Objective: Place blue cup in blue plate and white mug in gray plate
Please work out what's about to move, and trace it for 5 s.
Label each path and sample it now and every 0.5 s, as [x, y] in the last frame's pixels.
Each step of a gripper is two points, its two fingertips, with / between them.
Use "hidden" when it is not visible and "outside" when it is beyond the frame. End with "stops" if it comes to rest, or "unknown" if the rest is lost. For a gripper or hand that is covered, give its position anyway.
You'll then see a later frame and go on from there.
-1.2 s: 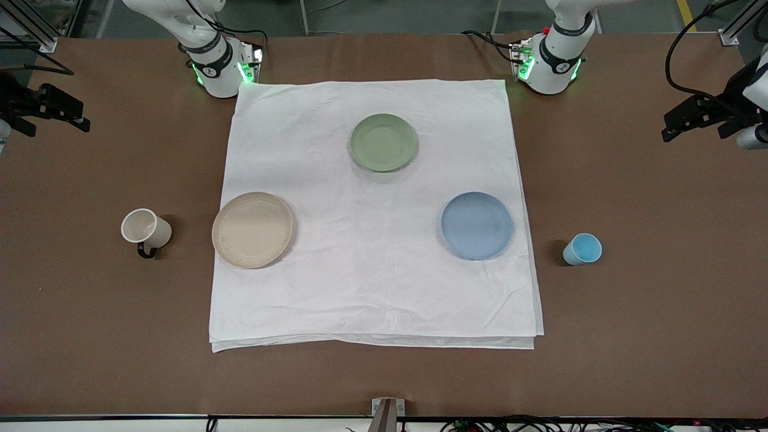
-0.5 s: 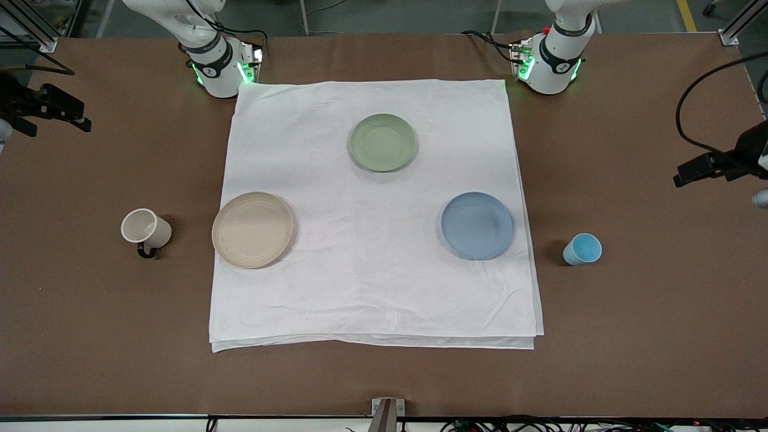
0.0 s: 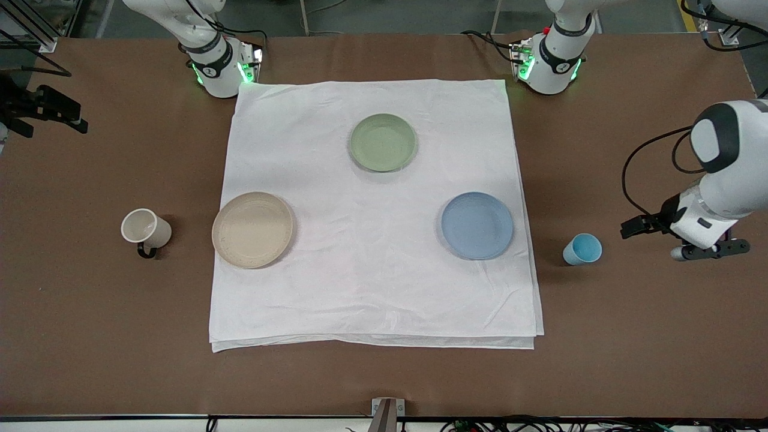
blue cup: [582, 250] [582, 250] [582, 250] [573, 252] [518, 234] [486, 229] [487, 237] stops
white mug with black handle: [146, 230] [146, 230] [146, 230] [146, 230] [148, 228] [164, 226] [223, 216] [236, 217] [242, 219] stops
robot's left gripper: [625, 235]/[661, 230] [598, 249]/[623, 246] [586, 250]/[600, 248] [585, 253]/[586, 253] [526, 235]/[527, 234] [492, 228]/[493, 228] [495, 241]/[512, 235] [592, 256]/[628, 237] [655, 202]/[703, 191] [677, 170]/[729, 166] [669, 145]/[720, 141]
robot's right gripper: [35, 133]/[85, 129] [47, 219]/[88, 221] [95, 252]/[128, 254] [122, 249]/[149, 250] [138, 246]/[146, 246] [149, 244]/[155, 245] [213, 232]/[219, 234] [236, 235]/[241, 237] [222, 236]/[245, 242] [168, 233]/[203, 240] [100, 230]/[139, 232]

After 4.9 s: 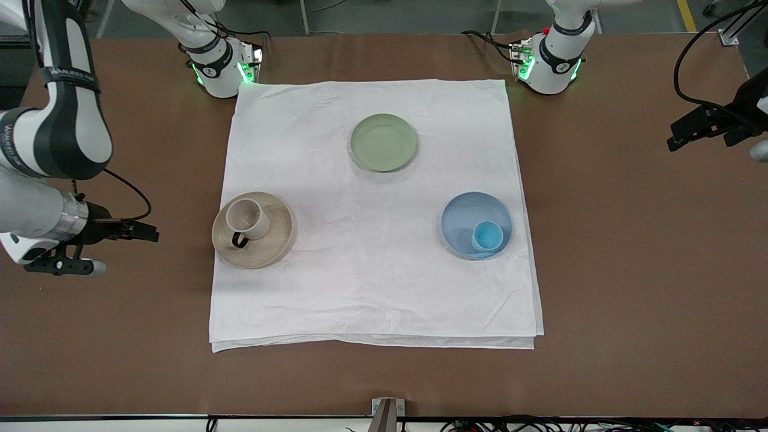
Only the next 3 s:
robot's left gripper: [672, 147]/[723, 142] [660, 146]/[711, 143] [655, 153]/[706, 150] [657, 151]/[708, 148] [660, 148]/[711, 145] [661, 147]/[712, 144] [651, 143]/[702, 140]
robot's right gripper: [118, 235]/[156, 237] [62, 213]/[104, 215] [47, 212]/[92, 215] [46, 197]/[92, 199] [39, 159]/[85, 162] [40, 144]/[88, 146] [29, 132]/[78, 134]

